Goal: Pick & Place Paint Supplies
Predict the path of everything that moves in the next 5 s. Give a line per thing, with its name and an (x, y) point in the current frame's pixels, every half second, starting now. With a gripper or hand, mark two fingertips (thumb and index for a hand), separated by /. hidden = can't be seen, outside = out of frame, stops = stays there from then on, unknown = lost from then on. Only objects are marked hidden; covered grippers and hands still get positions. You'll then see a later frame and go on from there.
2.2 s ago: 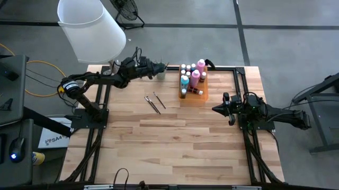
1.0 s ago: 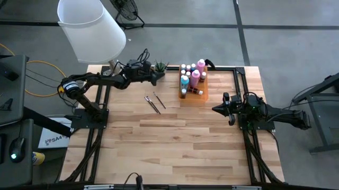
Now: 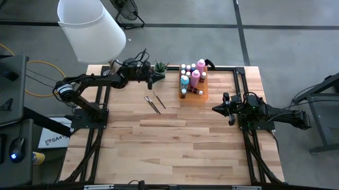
robot's left gripper: (165, 75)/(165, 75) (162, 74)/(162, 74) (167, 74)/(167, 74) (165, 69)/(165, 69) (165, 69)/(165, 69) (154, 84)/(154, 84) (151, 94)/(151, 94) (144, 95)/(143, 100) (144, 97)/(141, 102) (146, 93)/(143, 98) (147, 93)/(143, 97)

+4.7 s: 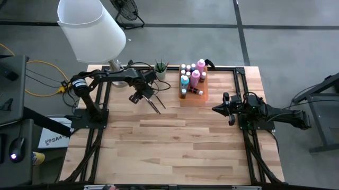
thin dark paintbrush: (159, 100) (159, 100) (159, 100) (159, 100) (159, 100) (159, 100) (161, 96) (162, 87) (162, 81) stops
dark paintbrush with silver ferrule: (151, 105) (151, 105) (151, 105) (151, 105) (151, 105) (151, 105) (152, 104) (154, 104) (162, 96) (172, 81) (179, 78)
dark paintbrush with silver ferrule: (154, 105) (154, 105) (154, 105) (153, 106) (153, 106) (153, 106) (158, 102) (161, 98) stops
human hand: (125, 189)/(113, 186) (135, 189)/(123, 184) (131, 189)/(120, 186) (127, 189)/(115, 186) outside outside outside outside outside outside outside
robot's left gripper: (146, 93)/(143, 97) (148, 94)/(144, 97) (147, 95)/(143, 98) (145, 97)/(143, 99) (145, 98)/(144, 100) (145, 99)/(144, 100) (144, 100)/(144, 100) (142, 102)/(142, 102) (152, 97)/(152, 97) (165, 89)/(165, 89) (169, 90)/(169, 90)

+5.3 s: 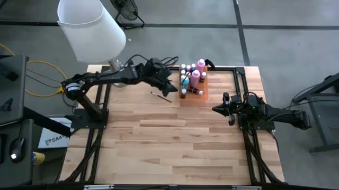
dark paintbrush with silver ferrule: (183, 81) (183, 71) (183, 62) (182, 52) (176, 43) (182, 52) (168, 73) (159, 75) (155, 69) (156, 65) (156, 65)
human hand: outside outside outside outside outside outside outside outside (142, 189)/(129, 183) (149, 189)/(135, 175) (149, 189)/(134, 174)
robot's left gripper: (176, 90)/(176, 90) (190, 80)/(190, 80) (191, 71)/(191, 71) (186, 64)/(186, 64) (183, 53)/(183, 53) (182, 64)/(182, 64) (161, 71)/(161, 71) (147, 57)/(147, 57) (148, 52)/(148, 52) (149, 53)/(149, 53) (151, 54)/(149, 55)

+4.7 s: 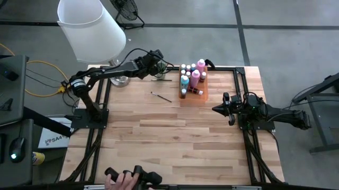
human hand: (151, 188)/(137, 174) (147, 189)/(132, 174) outside outside outside (135, 189)/(122, 187) (142, 189)/(130, 187) (146, 188)/(134, 186) (147, 187)/(134, 186) (148, 188)/(138, 188) (148, 189)/(140, 189)
robot's left gripper: (150, 54)/(150, 54) (152, 53)/(148, 56) (146, 62)/(147, 67) (149, 90)/(148, 95) (149, 93)/(147, 98) (152, 89)/(150, 93) (151, 91)/(149, 95) (152, 90)/(149, 95) (151, 92)/(150, 95) (151, 94)/(149, 96) (150, 95)/(150, 97)

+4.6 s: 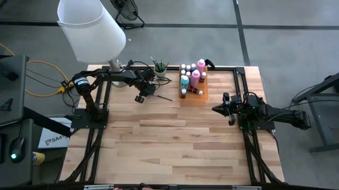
dark paintbrush with silver ferrule: (162, 97) (162, 97) (162, 97) (161, 97) (161, 97) (160, 97) (160, 94) (161, 88) (161, 84) stops
robot's left gripper: (151, 94)/(150, 96) (150, 95)/(150, 97) (151, 96)/(150, 98) (149, 97)/(148, 99) (149, 99)/(149, 100) (148, 99)/(148, 99) (146, 94)/(146, 94) (145, 90)/(145, 90) (147, 82)/(147, 82) stops

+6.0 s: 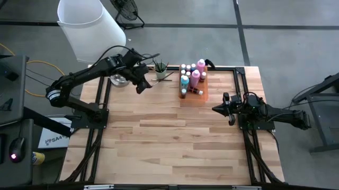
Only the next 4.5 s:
dark paintbrush with silver ferrule: (163, 79) (167, 89) (173, 83) (175, 83) (170, 81) (161, 72) (159, 69) hidden hidden hidden
robot's left gripper: (150, 87)/(150, 87) (155, 97)/(155, 97) (167, 93)/(167, 93) (167, 92)/(167, 92) (159, 89)/(159, 89) (148, 66)/(148, 66) (142, 56)/(142, 56) (141, 55)/(141, 55) (146, 54)/(144, 56) (150, 49)/(150, 53)

